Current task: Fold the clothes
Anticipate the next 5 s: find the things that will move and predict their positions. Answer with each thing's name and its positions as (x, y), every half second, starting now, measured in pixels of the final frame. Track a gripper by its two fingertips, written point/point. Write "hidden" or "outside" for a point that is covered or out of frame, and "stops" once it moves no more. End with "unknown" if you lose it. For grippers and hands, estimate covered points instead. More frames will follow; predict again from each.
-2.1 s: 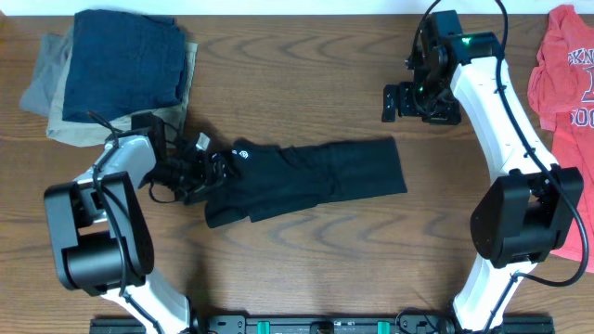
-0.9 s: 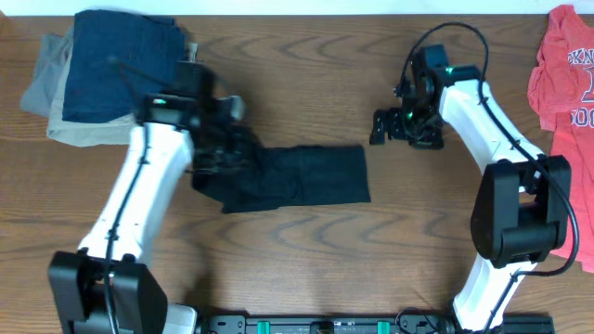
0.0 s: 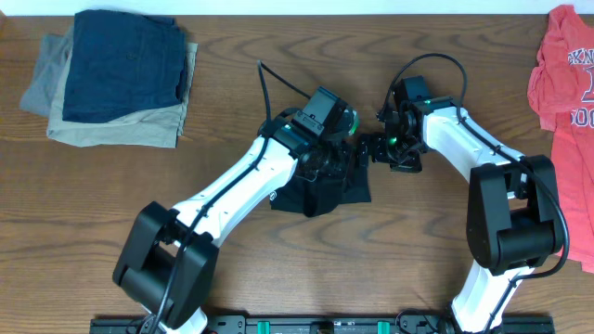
black shirt with white logo: (321, 179) (321, 177) (321, 176) (323, 174) (330, 171) (337, 167) (338, 167) (337, 170) (338, 173) (339, 172) (347, 171)
robot's left gripper: (347, 168)/(350, 168) (345, 156)/(366, 161) (316, 137)/(340, 140) (217, 156)/(242, 151) (223, 176)/(246, 169) (223, 175)/(247, 169) (229, 172)/(253, 167) (229, 172)/(253, 167) (238, 162)/(265, 157) (260, 157)/(297, 151) (291, 171)/(320, 167)
robot's right gripper: (354, 163)/(390, 169) (382, 150)/(420, 161) (424, 119)/(462, 135) (350, 133)/(355, 133) (304, 150)/(312, 147) (341, 146)/(356, 144) (351, 129)/(370, 128) (336, 175)/(351, 174) (348, 173)/(372, 173) (386, 110)/(429, 114) (429, 105)/(472, 117)

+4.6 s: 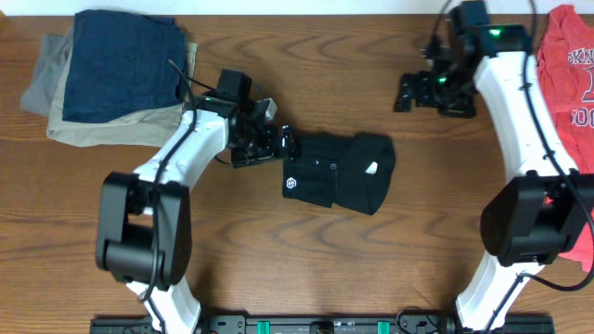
black shirt with white logo: (339, 172) (349, 171) (318, 146) (266, 108) (224, 81) (199, 61) (169, 45) (131, 49) (118, 56) (116, 57) (115, 60)
robot's left gripper: (263, 161)/(299, 156) (298, 172)/(326, 170) (302, 170)/(305, 170) (229, 106)/(233, 106) (186, 71)/(189, 71) (170, 44)/(174, 44) (126, 51)/(130, 49) (85, 71)/(96, 64) (55, 87)/(91, 63) (70, 67)/(81, 59) (71, 102)/(99, 83)
robot's right gripper: (401, 108)/(443, 114) (430, 105)/(473, 117) stops

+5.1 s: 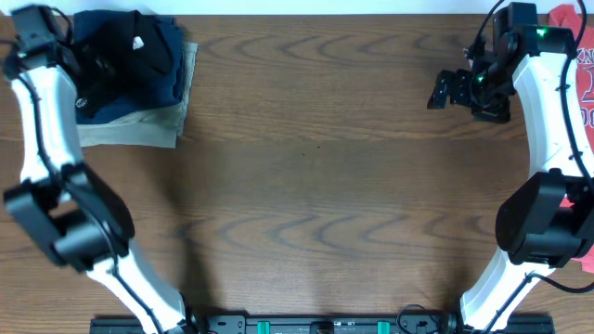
robot's left gripper: (60, 98)/(98, 73) (96, 157)/(139, 123) (141, 173)/(192, 150) (134, 190)/(193, 176) (158, 172)/(212, 175) (167, 170)/(220, 180) (171, 173)/(222, 183) (152, 178)/(204, 178) (148, 183)/(199, 179) (152, 185)/(202, 182) (153, 191)/(202, 186)

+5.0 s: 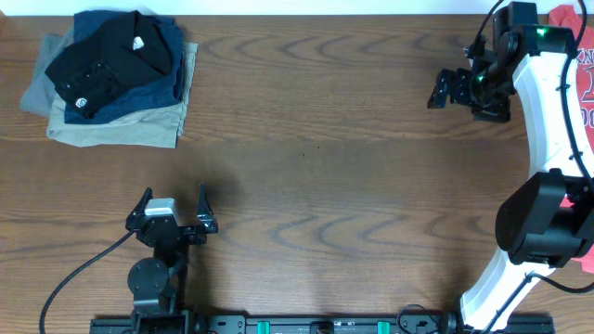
robot's right gripper: (430, 105)/(473, 117) (430, 105)/(473, 117) (430, 105)/(473, 117) (434, 84)/(485, 89) (445, 98)/(503, 98) (440, 171)/(495, 168) (430, 184)/(481, 180) (426, 187)/(476, 184) stops

